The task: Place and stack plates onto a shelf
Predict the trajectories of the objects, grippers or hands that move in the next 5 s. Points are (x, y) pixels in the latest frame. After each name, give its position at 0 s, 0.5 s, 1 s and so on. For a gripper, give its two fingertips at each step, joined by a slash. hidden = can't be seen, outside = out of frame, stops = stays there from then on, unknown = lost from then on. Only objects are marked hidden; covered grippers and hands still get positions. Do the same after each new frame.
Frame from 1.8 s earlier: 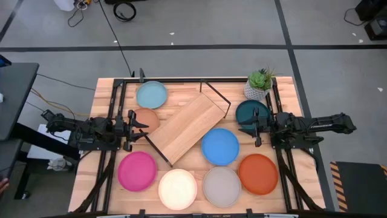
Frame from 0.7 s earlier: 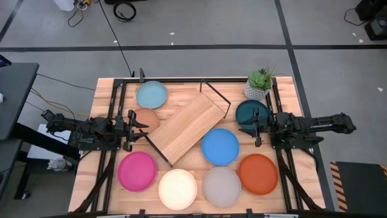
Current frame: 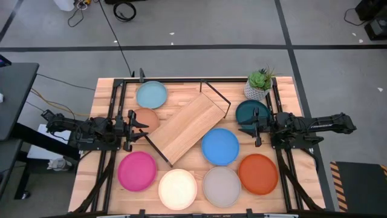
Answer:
bright blue plate: (220, 147) (220, 147) (220, 147) (220, 147) (220, 147) (220, 147) (221, 146) (217, 141) (208, 126) (205, 113) (206, 109)
robot's left gripper: (148, 127)/(148, 133) (148, 127)/(148, 133) (144, 123)/(142, 129) (140, 120)/(138, 126) stops
robot's right gripper: (238, 129)/(238, 124) (238, 128)/(238, 123) (241, 126)/(240, 121) (234, 146)/(232, 141) (234, 159)/(232, 154) (235, 164)/(231, 158) (231, 157)/(231, 156) (230, 156)/(230, 155) (217, 141)/(216, 140) (215, 123)/(215, 123) (216, 124)/(215, 121)

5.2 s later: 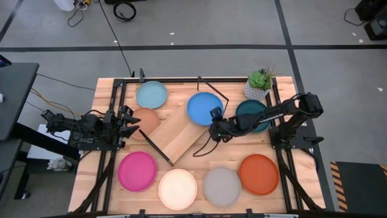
gray plate: (222, 187) (222, 187) (222, 187) (222, 187) (222, 187) (222, 187) (222, 187) (218, 177) (205, 161) (192, 149) (179, 138)
robot's right gripper: (214, 124)/(212, 120) (218, 167)/(215, 161) (234, 194)/(230, 188) (243, 191)/(241, 184) (239, 192)/(236, 186) (241, 200)/(237, 196) (239, 198)/(237, 196) (233, 189)/(233, 189) (219, 170)/(219, 170) (204, 156)/(204, 156) (191, 146)/(190, 146)

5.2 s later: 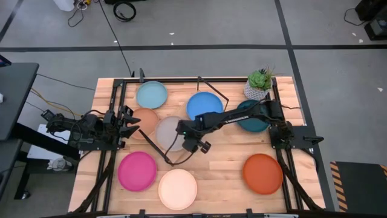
cream plate: (178, 190) (178, 190) (178, 190) (178, 190) (177, 190) (176, 189) (178, 182) (176, 168) (175, 153) (174, 133) (177, 134)
robot's right gripper: (189, 146)/(188, 145) (191, 147)/(188, 145) (201, 169)/(196, 167) (199, 184)/(195, 184) (199, 188)/(195, 189) (197, 187)/(193, 187) (197, 184)/(197, 184) (200, 180)/(200, 180) (196, 170)/(196, 170) (190, 145)/(190, 145) (194, 147)/(194, 147)

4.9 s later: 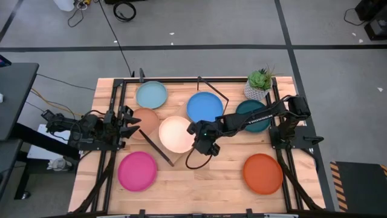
dark teal plate: (253, 116) (253, 116) (253, 116) (253, 116) (253, 116) (253, 116) (253, 116) (253, 116) (252, 116) (248, 121) (230, 131)
robot's right gripper: (193, 147)/(193, 147) (193, 146)/(193, 146) (190, 144)/(189, 143) (191, 144)/(189, 142) (219, 136)/(218, 133) (241, 129)/(241, 126) (246, 130)/(248, 123) (244, 130)/(245, 124) (245, 132)/(246, 128) (249, 133)/(249, 133) (242, 151)/(242, 151)

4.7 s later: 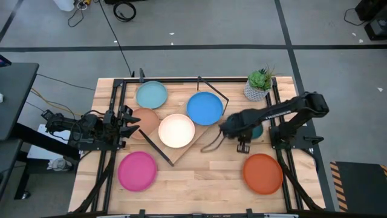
dark teal plate: (246, 125) (220, 135) (208, 122) (203, 111) (204, 108) stops
robot's right gripper: (245, 141)/(245, 141) (232, 152)/(232, 151) (218, 138)/(218, 138) (210, 126)/(210, 125) (211, 125)/(210, 122) (199, 137)/(198, 133) (185, 145)/(184, 141) (185, 146)/(184, 142) (187, 146)/(186, 142) (186, 144)/(186, 144) (185, 143)/(185, 142)

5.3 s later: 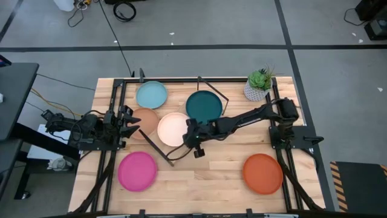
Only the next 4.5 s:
red-orange plate: (262, 174) (262, 174) (262, 174) (262, 174) (262, 174) (262, 174) (248, 157) (229, 153) (210, 131) (203, 108)
robot's right gripper: (185, 142)/(185, 142) (185, 140)/(185, 140) (208, 162)/(207, 161) (239, 176)/(239, 169) (247, 182)/(249, 174) (246, 184)/(249, 177) (244, 177)/(244, 176) (237, 173)/(237, 173) (221, 149)/(221, 149) (212, 124)/(212, 124)

